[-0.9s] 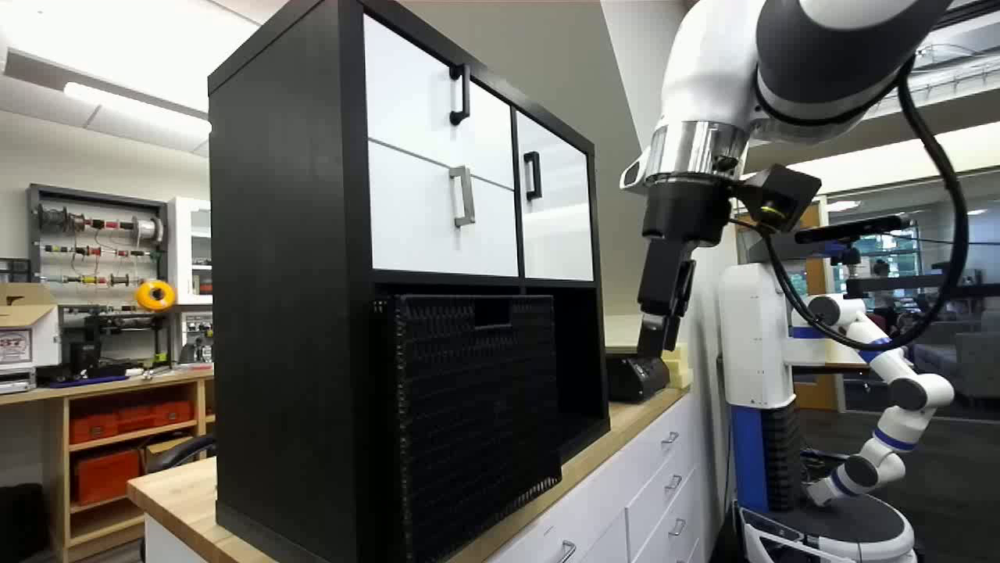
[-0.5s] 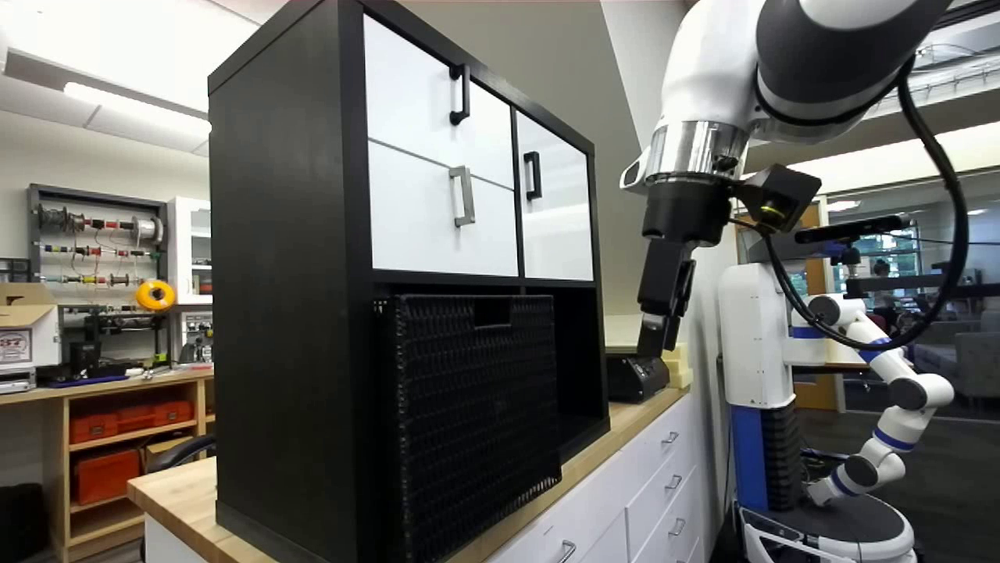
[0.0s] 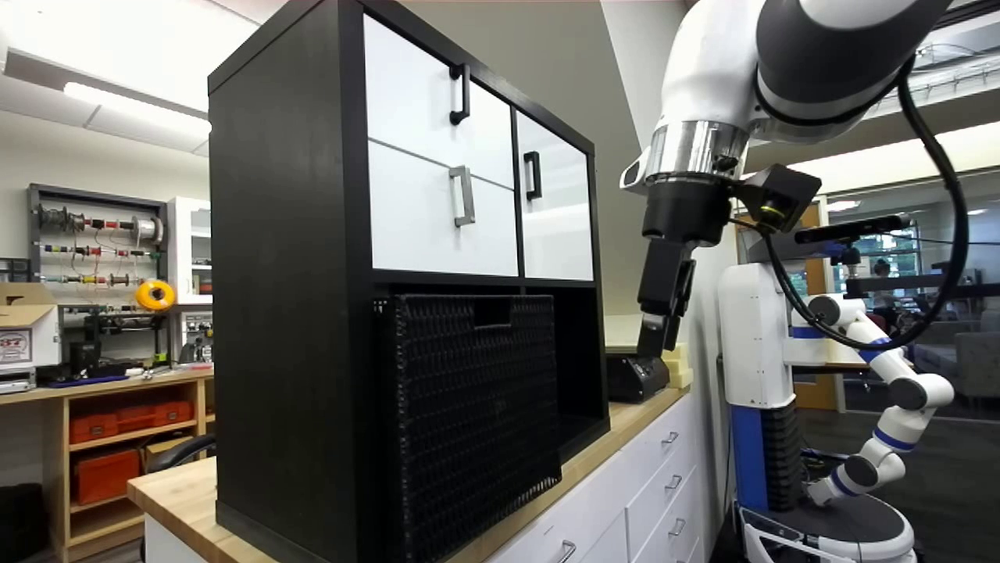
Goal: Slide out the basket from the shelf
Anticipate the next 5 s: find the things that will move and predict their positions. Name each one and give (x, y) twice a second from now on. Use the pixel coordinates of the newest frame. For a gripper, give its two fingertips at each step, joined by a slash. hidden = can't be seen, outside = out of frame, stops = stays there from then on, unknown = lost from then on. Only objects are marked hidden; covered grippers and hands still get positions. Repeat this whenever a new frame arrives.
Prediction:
gripper: (662, 349)/(648, 356) (635, 345)/(626, 353) (560, 328)/(561, 338) (503, 297)/(519, 310) (468, 277)/(497, 301) (445, 286)/(478, 318) (431, 321)/(466, 354) (426, 301)/(461, 332) (422, 279)/(457, 309) (416, 286)/(450, 315) (416, 315)/(445, 340)

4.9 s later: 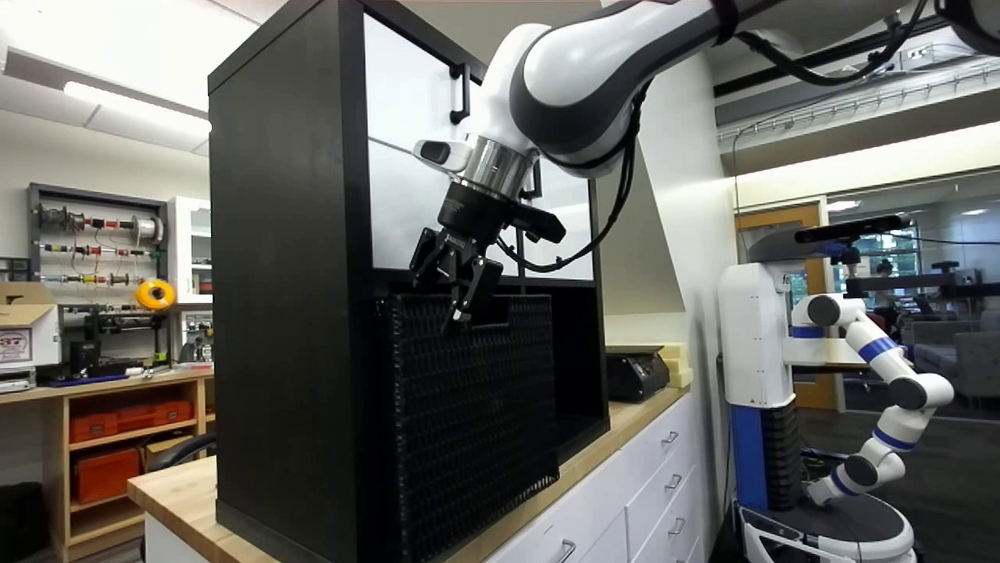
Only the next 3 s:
black woven basket: (464, 410) (470, 413) (476, 416) (482, 419) stops
gripper: (416, 312)/(446, 339) (421, 322)/(435, 335) (435, 327)/(438, 329) (457, 325)/(460, 326) (466, 303)/(482, 310) (483, 271)/(514, 275) (523, 235)/(535, 220)

